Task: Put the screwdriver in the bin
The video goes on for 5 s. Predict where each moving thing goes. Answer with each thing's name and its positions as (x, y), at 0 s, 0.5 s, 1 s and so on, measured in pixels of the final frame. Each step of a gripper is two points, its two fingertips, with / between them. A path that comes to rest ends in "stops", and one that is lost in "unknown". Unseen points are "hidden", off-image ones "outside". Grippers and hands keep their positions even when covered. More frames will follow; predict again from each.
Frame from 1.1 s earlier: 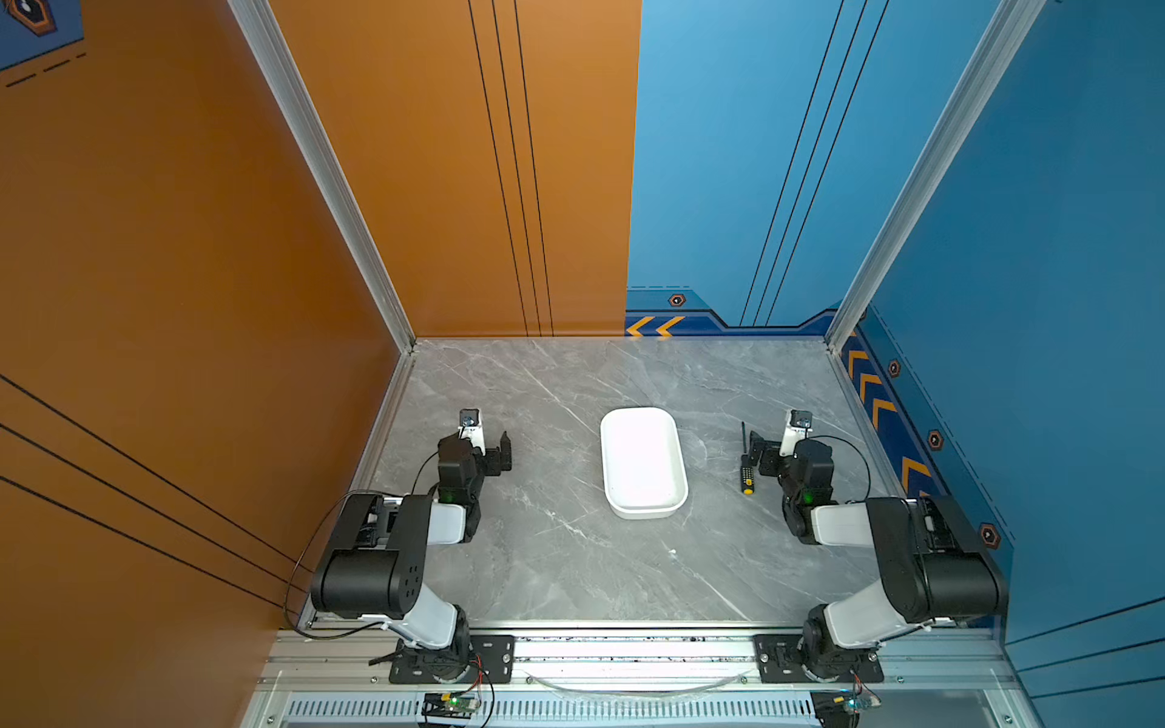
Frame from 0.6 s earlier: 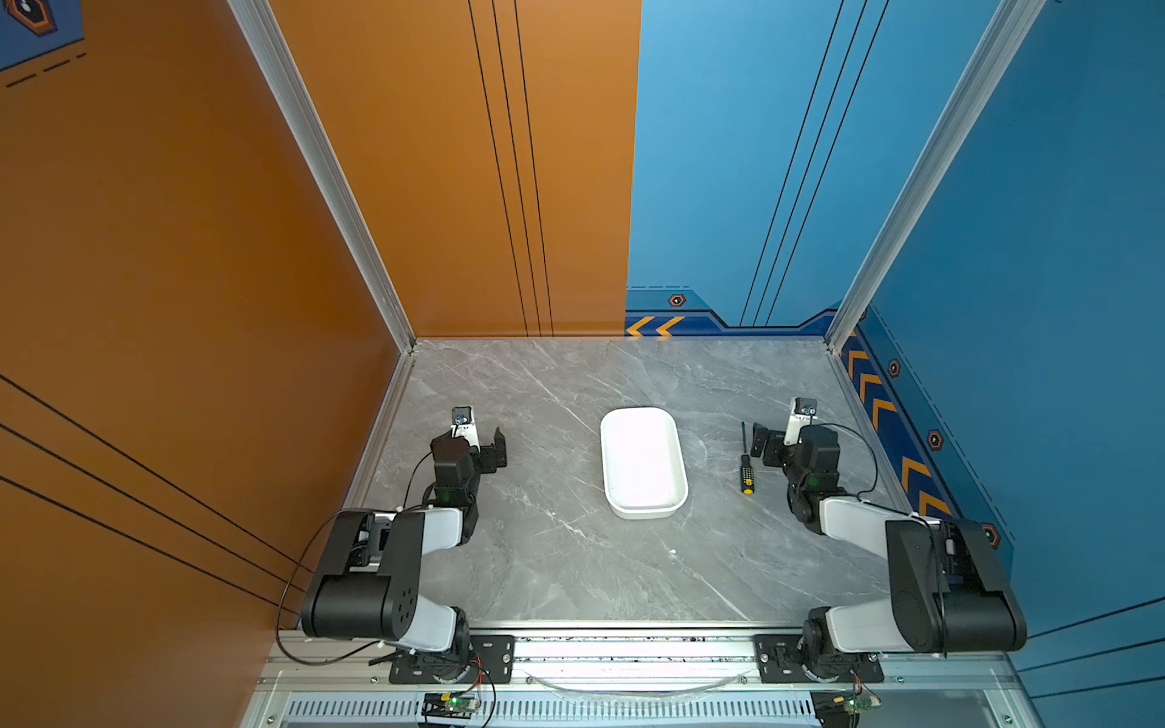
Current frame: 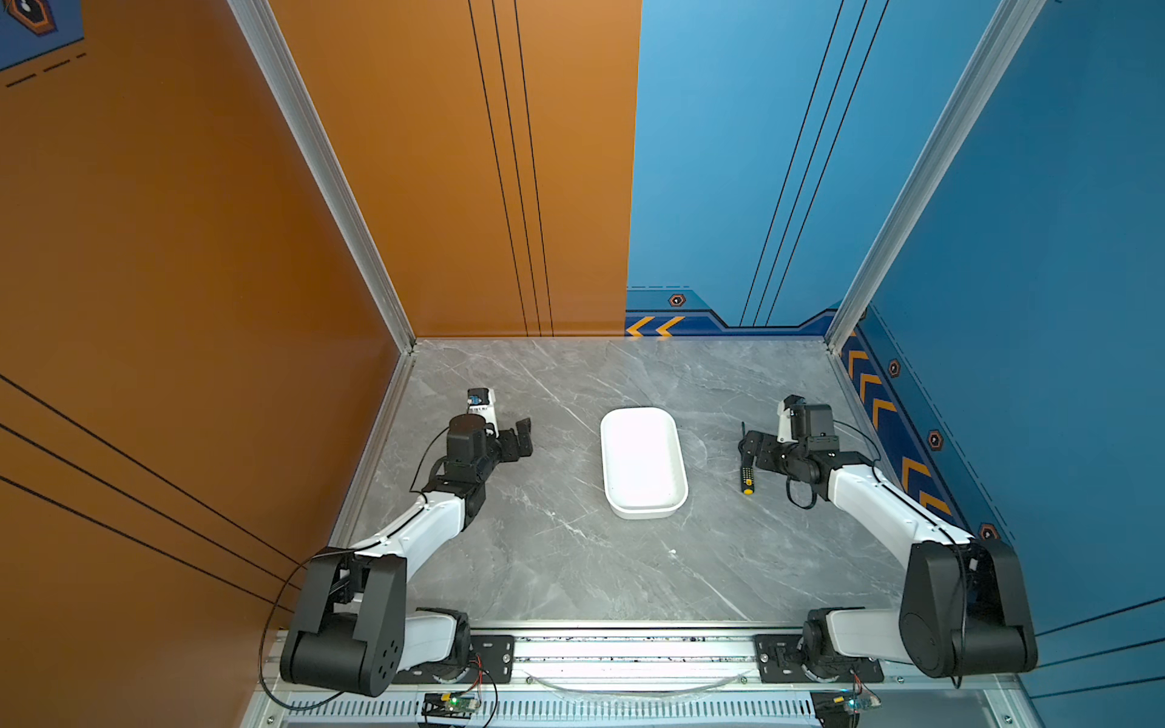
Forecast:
black and yellow screwdriver: (746, 464) (746, 464) (746, 464) (746, 464) (746, 464) (742, 458) (726, 438) (665, 441) (647, 466) stops
left gripper: (528, 419)/(530, 437) (564, 437)/(561, 453) (580, 449)/(572, 461) (587, 458)/(578, 467) (590, 457)/(581, 466) (589, 457)/(581, 466) (588, 456)/(580, 466) stops
right gripper: (745, 433)/(741, 451) (734, 455)/(728, 475) (729, 456)/(725, 477) (733, 460)/(731, 480) (736, 468)/(745, 480) (737, 468)/(748, 473) (723, 454)/(734, 459) (665, 462)/(676, 466) (646, 484)/(657, 486) stops

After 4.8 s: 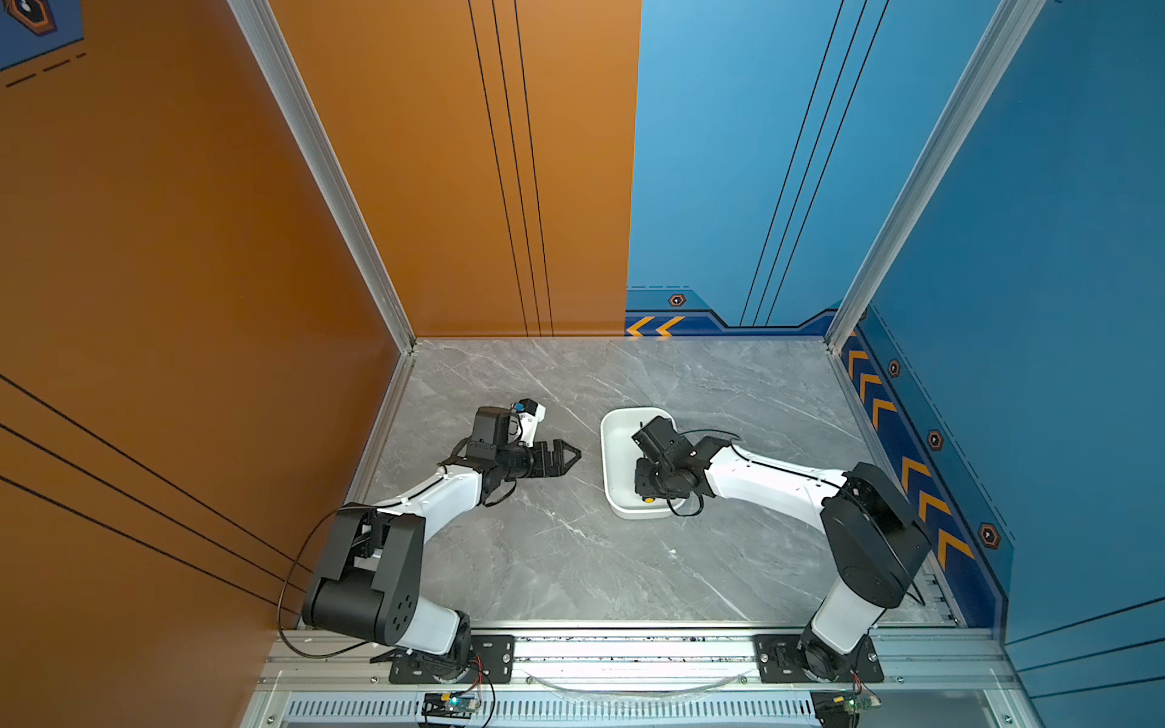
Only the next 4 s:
left gripper: (582, 451)/(575, 460) (581, 451)/(573, 460) (581, 451)/(573, 460) (575, 449)/(569, 458) (536, 428)/(534, 443) (506, 429)/(507, 443) stops
right gripper: (641, 486)/(653, 486) (639, 488)/(652, 488) (637, 491)/(653, 491) (641, 484)/(664, 487) (708, 429)/(715, 450) (757, 441)/(755, 465) (766, 444)/(763, 468) (753, 434)/(750, 458) (752, 431)/(748, 455)

